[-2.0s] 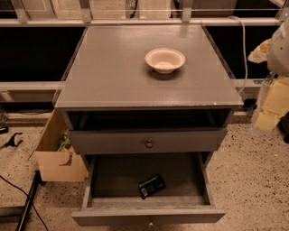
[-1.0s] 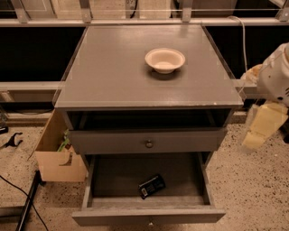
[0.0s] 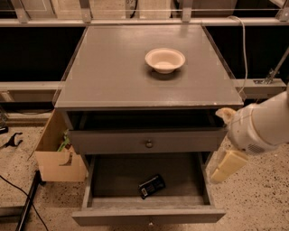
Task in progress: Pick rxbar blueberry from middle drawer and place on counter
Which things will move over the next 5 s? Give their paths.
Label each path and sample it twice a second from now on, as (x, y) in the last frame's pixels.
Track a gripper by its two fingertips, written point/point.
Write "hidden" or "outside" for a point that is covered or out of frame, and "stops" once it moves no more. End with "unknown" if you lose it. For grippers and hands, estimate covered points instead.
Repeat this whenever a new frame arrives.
robot gripper: (216, 113)/(212, 181) (204, 132)/(199, 197) (203, 132)/(200, 198) (195, 144)/(196, 203) (188, 152)/(189, 207) (185, 157)/(186, 210) (182, 158)/(183, 210) (178, 160)/(179, 208) (173, 161)/(175, 208) (170, 161)/(171, 207) (168, 160)/(169, 207)

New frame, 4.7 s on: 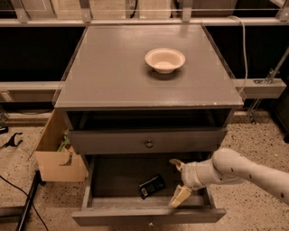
robot gripper: (169, 161)/(171, 207) (167, 160)/(169, 206) (162, 163)/(164, 201) (158, 165)/(160, 197) (157, 164)/(162, 200) (157, 165)/(162, 202) (156, 167)/(161, 203) (154, 169)/(158, 202) (154, 171)/(156, 200) stops

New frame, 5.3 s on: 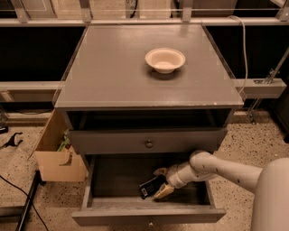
dark blue snack bar: (152, 186) (151, 188) (152, 188) (152, 188) (152, 188) (152, 187) (152, 186) (153, 185) (155, 184) (157, 181) (162, 172)
robot gripper: (154, 173)/(154, 199) (153, 177)/(154, 194) (153, 177)/(154, 196) (153, 180)/(154, 194) (154, 180)/(154, 193) (154, 179)/(154, 192) (154, 179)/(154, 191) (155, 177)/(154, 189) (156, 176)/(155, 188) (159, 173)/(157, 185) (164, 164)/(162, 176)

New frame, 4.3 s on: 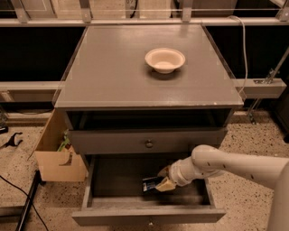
dark blue snack bar: (156, 184) (160, 175) (165, 166) (168, 159) (166, 154) (165, 146) (163, 135) (159, 125) (156, 113) (151, 98) (144, 87)
robot gripper: (158, 176)/(156, 188) (162, 167)/(161, 179) (167, 158)/(165, 171) (170, 150)/(168, 164) (170, 145)/(167, 159) (168, 137)/(165, 151) (167, 125)/(163, 139) (164, 115)/(159, 131) (161, 102)/(156, 117) (158, 88)/(152, 102) (150, 78)/(144, 90)

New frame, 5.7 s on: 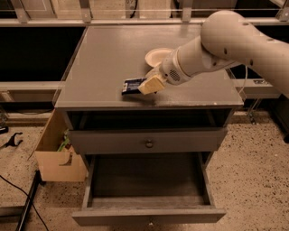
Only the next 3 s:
dark blue snack bar: (140, 86) (138, 89) (137, 92) (137, 92) (137, 92) (139, 91) (143, 89)
robot gripper: (145, 77)/(138, 88) (145, 82)/(139, 91) (145, 85)/(138, 94) (145, 85)/(138, 95) (145, 85)/(138, 95) (147, 82)/(137, 99) (151, 74)/(135, 109)

